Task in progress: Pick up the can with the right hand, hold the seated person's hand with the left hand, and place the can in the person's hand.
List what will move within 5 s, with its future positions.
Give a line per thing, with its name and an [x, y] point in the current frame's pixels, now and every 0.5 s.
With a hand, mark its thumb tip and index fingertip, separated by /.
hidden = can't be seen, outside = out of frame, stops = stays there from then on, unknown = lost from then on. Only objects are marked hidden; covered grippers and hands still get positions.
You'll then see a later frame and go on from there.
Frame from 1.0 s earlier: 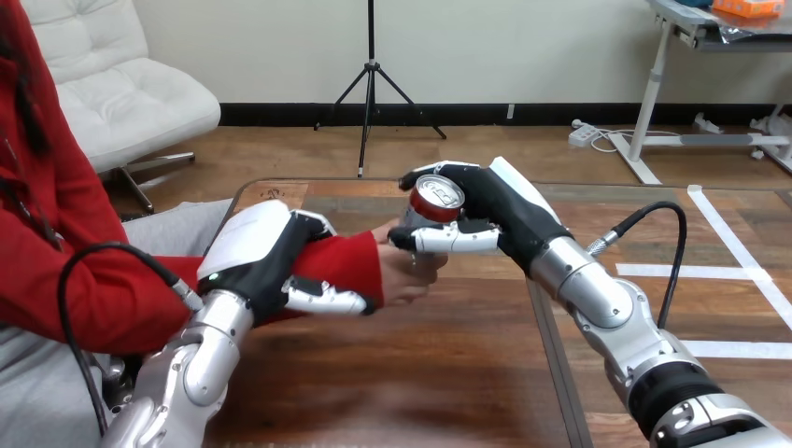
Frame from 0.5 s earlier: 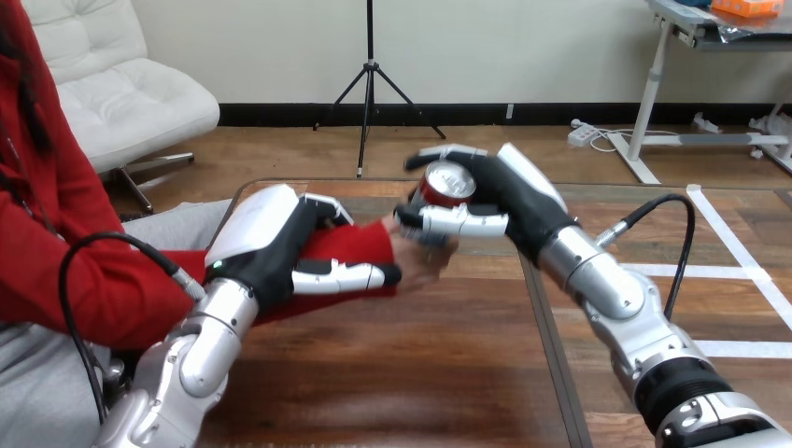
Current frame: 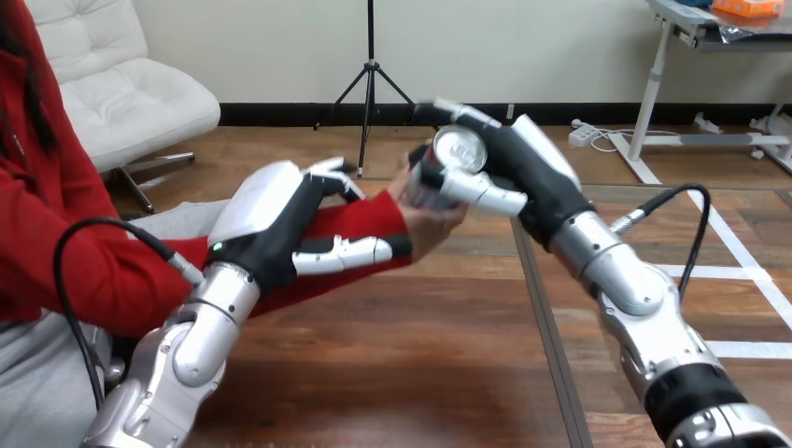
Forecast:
silver and red can: [445, 167] [465, 161] [461, 192] [451, 233] [441, 274] [390, 259] [341, 222] [298, 205] [243, 190] [220, 193] [226, 203]
left robot hand: [408, 246]/[364, 199] [420, 229]/[381, 189] [402, 233]/[362, 184] [376, 243]/[334, 179] [350, 253]/[305, 175] [336, 267]/[287, 198] [322, 265]/[277, 202] [299, 256]/[288, 205] [239, 261]/[288, 236] [162, 264]/[260, 251] [126, 261]/[240, 245]
right robot hand: [417, 173]/[417, 110] [460, 155]/[427, 112] [485, 172]/[444, 136] [505, 198]/[463, 165] [526, 224]/[481, 195] [534, 231]/[484, 204] [535, 231]/[482, 205] [545, 238]/[487, 212] [565, 258]/[496, 240] [592, 265]/[513, 254] [608, 264]/[527, 255]
person's hand: [408, 156]/[465, 204] [424, 132]/[483, 197] [428, 156]/[473, 222] [428, 191]/[457, 255] [429, 227]/[441, 288] [370, 229]/[391, 280] [308, 205]/[343, 245] [262, 189]/[300, 226] [214, 180]/[259, 210] [194, 191]/[243, 214] [199, 200]/[249, 223]

